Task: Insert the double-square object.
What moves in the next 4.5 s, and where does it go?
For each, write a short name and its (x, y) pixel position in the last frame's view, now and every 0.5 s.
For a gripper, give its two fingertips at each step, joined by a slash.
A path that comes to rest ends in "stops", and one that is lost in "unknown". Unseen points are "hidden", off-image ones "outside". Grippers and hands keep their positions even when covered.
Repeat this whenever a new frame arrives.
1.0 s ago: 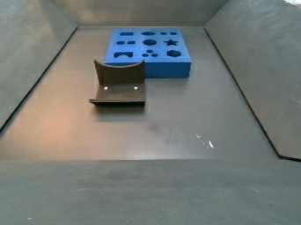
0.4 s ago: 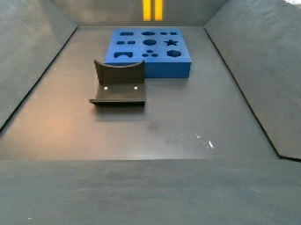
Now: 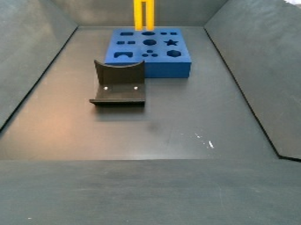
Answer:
yellow double-square peg: (144, 8) (135, 11) (127, 14) (122, 16) (124, 16) (125, 17) (126, 17) (126, 19) (127, 25) (127, 32)
robot gripper: outside outside outside outside outside (112, 0)/(135, 0) (113, 0)/(136, 0) (113, 3)/(137, 2) (114, 12)/(137, 11) (115, 21)/(137, 20)

